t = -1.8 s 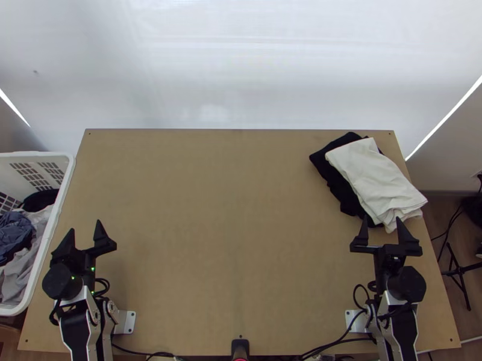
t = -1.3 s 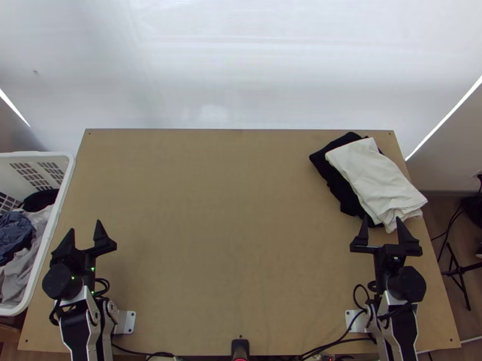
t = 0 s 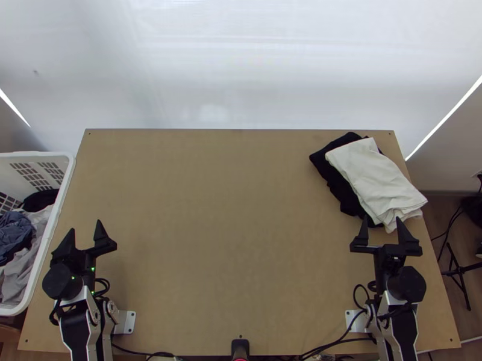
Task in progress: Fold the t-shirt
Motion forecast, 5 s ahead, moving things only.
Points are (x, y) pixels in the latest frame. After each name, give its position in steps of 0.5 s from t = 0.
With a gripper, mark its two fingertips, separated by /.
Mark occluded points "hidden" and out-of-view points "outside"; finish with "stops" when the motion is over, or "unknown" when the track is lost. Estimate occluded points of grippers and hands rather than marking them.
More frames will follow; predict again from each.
grey t-shirt: (20, 265) (20, 265) (20, 265) (20, 265) (19, 263) (16, 257) (14, 252) hidden (124, 192) (149, 193) (168, 194)
robot's left gripper: (80, 231)/(106, 223) (85, 229)/(111, 222) (43, 213)/(74, 201) outside outside/(4, 226) (13, 270)/(27, 249) outside outside (128, 156)/(129, 156) (218, 210)/(218, 211) (239, 181)/(239, 181)
robot's right gripper: (363, 216)/(396, 217) (363, 216)/(396, 217) (363, 215)/(396, 217) (363, 215)/(395, 217) (364, 215)/(397, 218) (364, 215)/(396, 218) (367, 215)/(399, 218) (367, 215)/(400, 218) (369, 215)/(401, 219) stops

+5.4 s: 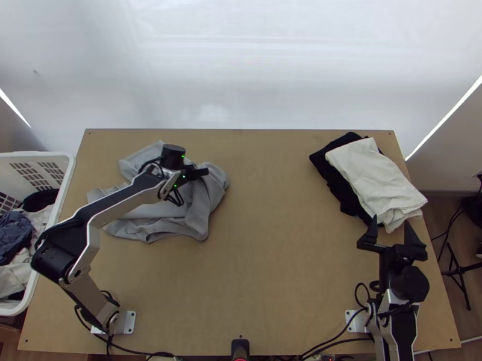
grey t-shirt: (164, 196) (169, 195) (169, 195) (169, 195) (169, 195) (169, 195) (169, 195) (170, 195) (170, 194) (171, 194) (185, 191)
robot's left gripper: (194, 172)/(194, 172) (195, 172)/(217, 173) (156, 161)/(181, 161) (134, 178)/(158, 176) (122, 189)/(146, 185) (116, 190)/(140, 185) (112, 190)/(136, 184) (107, 189)/(131, 183) (105, 187)/(129, 181) stops
robot's right gripper: (373, 215)/(406, 220) (370, 211)/(404, 215) (342, 183)/(374, 180) (263, 201)/(285, 193) (221, 213)/(236, 206) (217, 200)/(232, 194) (220, 191)/(237, 185) (236, 178)/(253, 174) (237, 177)/(253, 173) (240, 175)/(241, 175) (263, 133)/(263, 133)

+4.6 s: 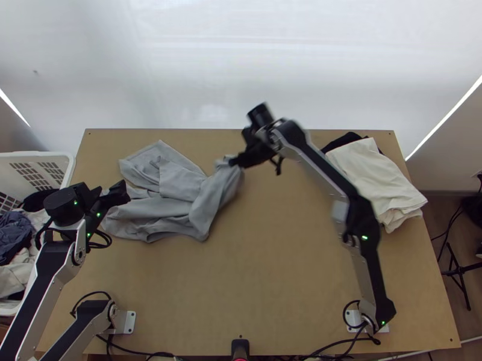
grey t-shirt: (171, 194) (188, 191) (205, 187) (209, 187) (209, 187) (209, 187) (209, 187) (209, 187) (209, 187) (209, 185) (212, 188)
robot's left gripper: (102, 188)/(127, 181) (103, 188)/(127, 181) (104, 189)/(128, 183) (106, 191)/(131, 185) (106, 192)/(131, 186) (103, 191)/(129, 185) (100, 190)/(126, 185) (98, 189)/(124, 184) (96, 189)/(122, 183) (100, 190)/(125, 184) (115, 192)/(140, 189)
robot's right gripper: (239, 166)/(240, 166) (270, 130)/(270, 130) (274, 143)/(291, 142) (270, 186)/(280, 186) (244, 195)/(256, 191) (234, 183)/(245, 176) (238, 179)/(248, 170) (242, 177)/(248, 171) (250, 165)/(251, 165) (281, 148)/(282, 147) (286, 187)/(286, 187)

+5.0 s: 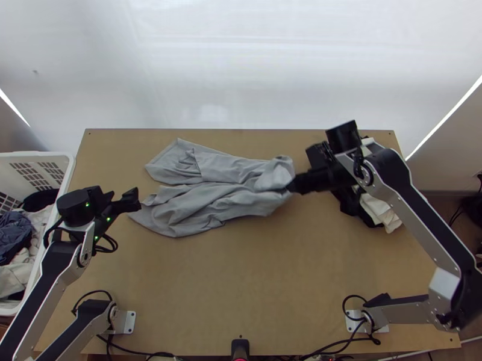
grey t-shirt: (212, 188) (218, 194) (223, 200) (224, 202) (224, 202) (224, 201) (224, 201) (224, 201) (224, 200) (224, 195) (225, 189)
robot's left gripper: (115, 192)/(140, 189) (129, 185)/(153, 183) (155, 181)/(178, 182) (179, 180)/(198, 195) (199, 173)/(217, 187) (201, 182)/(219, 192) (210, 182)/(223, 188) (207, 157)/(207, 157) (195, 145)/(195, 145) (218, 123)/(218, 123) (219, 104)/(219, 104)
robot's right gripper: (286, 187)/(286, 187) (311, 223)/(312, 223) (317, 230)/(318, 230) (316, 222)/(317, 222) (315, 221)/(316, 221) (314, 220)/(315, 220) stops

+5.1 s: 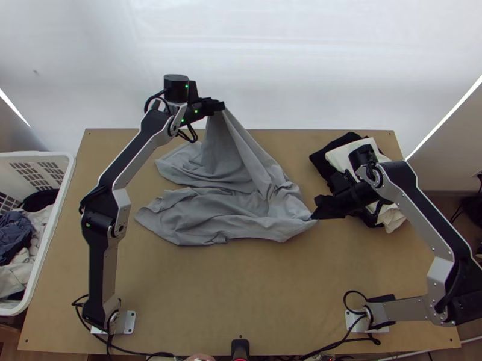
grey t-shirt: (225, 188) (225, 188) (227, 186) (229, 163) (218, 149) (230, 150) (228, 190) (227, 229) (228, 234) (231, 210) (233, 186)
robot's left gripper: (217, 105)/(217, 105) (208, 108)/(208, 108) (182, 98)/(182, 98) (88, 69)/(88, 69) (10, 81)/(10, 81) outside outside (52, 207)/(52, 207) (102, 185)/(102, 185) (130, 144)/(130, 144) (134, 120)/(134, 120)
robot's right gripper: (311, 218)/(312, 218) (313, 216)/(314, 216) (325, 199)/(326, 199) (357, 143)/(358, 143) (397, 104)/(398, 104) outside outside (394, 192)/(395, 192) (352, 169)/(353, 169) (333, 139)/(334, 139) (330, 114)/(331, 114)

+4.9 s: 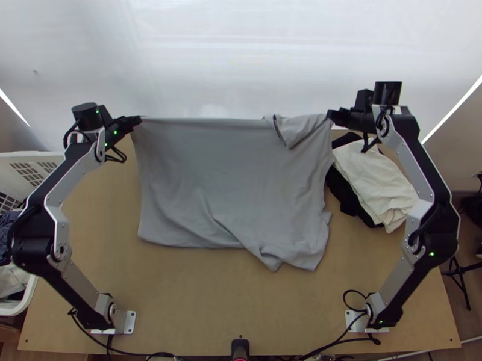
grey t-shirt: (233, 184) (234, 195) stops
robot's left gripper: (132, 120)/(132, 120) (133, 132)/(151, 125) (121, 158)/(145, 155) (127, 218)/(153, 221) (125, 225)/(151, 228) (118, 221)/(145, 224) (109, 217)/(136, 220) (120, 234)/(143, 237) (124, 239)/(146, 245) (136, 234)/(153, 239) (151, 213)/(151, 213)
robot's right gripper: (331, 116)/(332, 116) (319, 115)/(337, 119) (326, 169)/(347, 176) (321, 248)/(337, 251) (311, 248)/(326, 250) (307, 245)/(321, 247) (315, 246)/(317, 246) (316, 240)/(317, 240) stops

